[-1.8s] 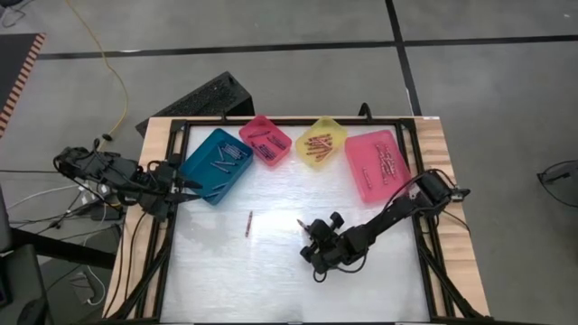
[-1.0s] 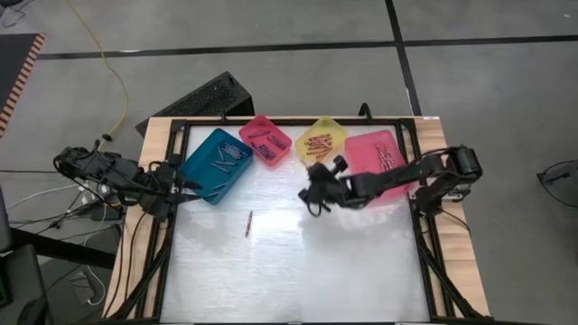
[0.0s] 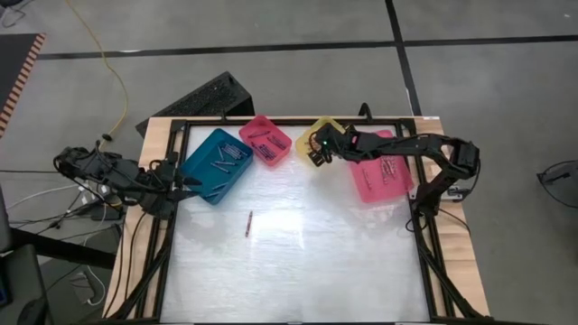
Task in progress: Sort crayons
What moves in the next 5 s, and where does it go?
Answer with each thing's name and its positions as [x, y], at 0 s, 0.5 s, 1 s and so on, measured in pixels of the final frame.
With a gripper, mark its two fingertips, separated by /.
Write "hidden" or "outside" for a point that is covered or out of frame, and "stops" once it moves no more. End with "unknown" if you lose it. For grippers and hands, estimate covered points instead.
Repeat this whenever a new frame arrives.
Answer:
robot's right gripper: [324, 139]/[324, 139] [327, 140]/[327, 139] [327, 139]/[327, 139] [327, 139]/[327, 139] [327, 139]/[329, 138] [324, 139]/[329, 136] [288, 148]/[291, 144] [271, 191]/[272, 184] [249, 210]/[249, 203] [240, 227]/[238, 221] [247, 219]/[246, 213]

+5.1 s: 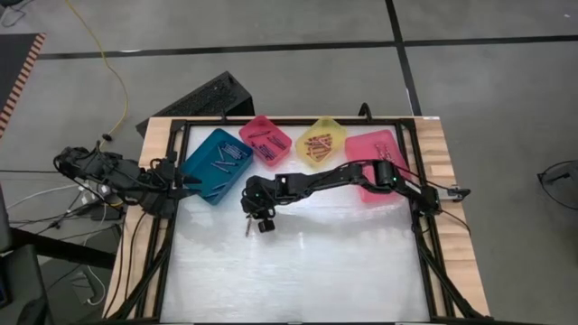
pink crayon: [249, 224] [243, 219] [232, 211] [233, 210] [233, 210] [233, 210] [233, 210] [233, 210] hidden hidden hidden
robot's right gripper: [247, 217]/[246, 211] [251, 218]/[250, 213] [245, 217]/[245, 212] [234, 211]/[234, 205] [231, 212]/[231, 206] [234, 214]/[235, 208] [238, 213]/[239, 210] [236, 211]/[236, 210] [237, 207]/[237, 207] [265, 192]/[266, 192] [330, 155]/[331, 155]

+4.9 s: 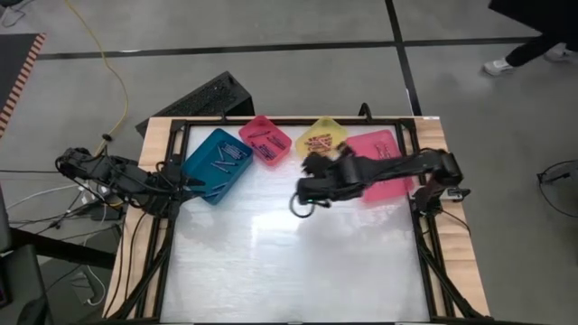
robot's left gripper: [207, 185]/[207, 192] [207, 185]/[208, 192] [207, 185]/[208, 192] [207, 183]/[208, 191] [207, 184]/[208, 191] [207, 185]/[207, 191] [210, 180]/[209, 188] [207, 184]/[206, 191] [209, 185]/[208, 193] [213, 184]/[214, 191] [224, 198]/[224, 205]
robot's right gripper: [316, 162]/[317, 162] [362, 156]/[363, 155] [378, 165]/[378, 165] [380, 165]/[383, 165] [373, 164]/[379, 164] [330, 170]/[335, 165] [315, 175]/[319, 168] [323, 181]/[326, 174] [347, 183]/[350, 177] [358, 184]/[360, 179] [358, 186]/[360, 180]

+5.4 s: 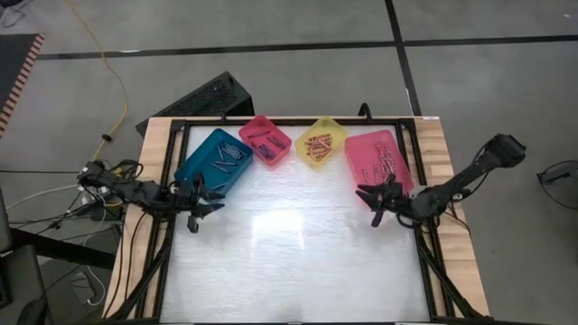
robot's left gripper: [224, 198]/[224, 205] [224, 198]/[224, 205] [224, 196]/[224, 203] [224, 196]/[224, 203] [223, 210]/[220, 218] [222, 210]/[220, 218] [224, 203]/[223, 210] [223, 208]/[221, 216] [226, 202]/[224, 210] [226, 185]/[227, 192] [226, 185]/[227, 192]
robot's right gripper: [353, 192]/[355, 187] [355, 186]/[358, 181] [367, 177]/[368, 171] [380, 175]/[382, 169] [375, 221]/[373, 214] [368, 213]/[367, 206] [359, 199]/[359, 192] stops

